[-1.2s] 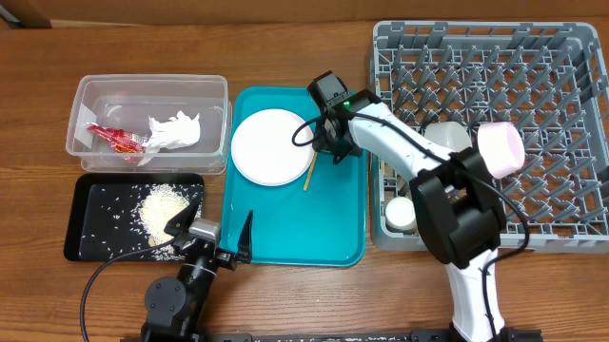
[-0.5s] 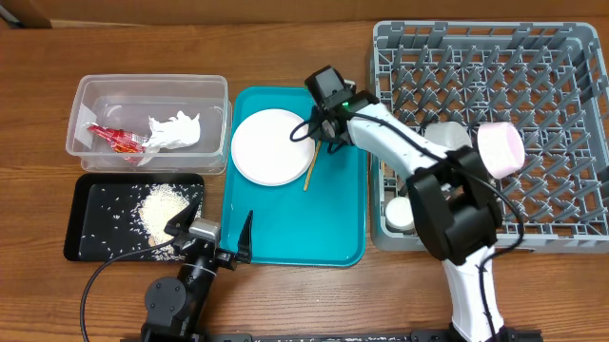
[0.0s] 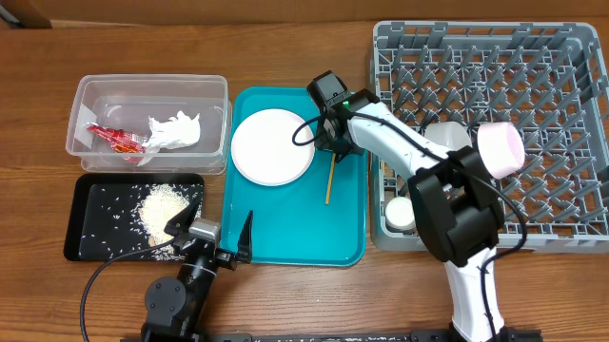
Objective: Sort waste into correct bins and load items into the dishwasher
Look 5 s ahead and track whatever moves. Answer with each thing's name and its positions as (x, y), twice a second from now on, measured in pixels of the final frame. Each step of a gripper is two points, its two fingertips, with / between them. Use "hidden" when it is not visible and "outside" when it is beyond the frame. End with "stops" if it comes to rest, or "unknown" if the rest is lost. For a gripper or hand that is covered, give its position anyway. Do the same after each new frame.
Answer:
wooden chopstick: (334, 154) (369, 113) (386, 130) (396, 141) stops
pale pink round plate: (273, 147) (273, 147) (273, 147) (275, 148) (286, 139) (363, 83) (484, 34) (493, 65) (481, 76) stops
robot's right gripper: (338, 144)/(338, 144) (381, 90)/(381, 90) (362, 118)/(382, 115) (304, 145)/(321, 147) (321, 167)/(321, 167) (429, 72)/(430, 72) (540, 67)/(540, 67) (504, 79)/(528, 84) (419, 87)/(457, 90) (366, 150)/(423, 135) (421, 140)/(484, 124)

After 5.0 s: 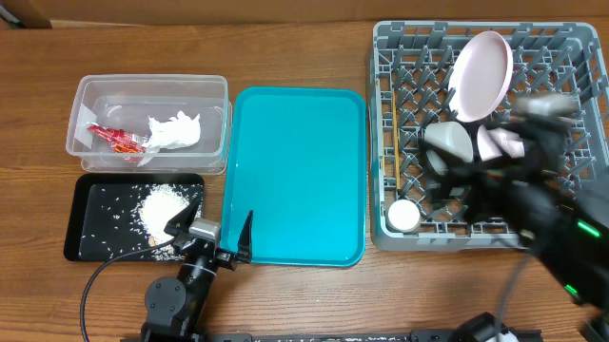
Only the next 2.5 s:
robot's right gripper: (421, 140)/(484, 124) (463, 182)/(521, 181) (437, 193)/(485, 188) (432, 195)/(478, 190) stops

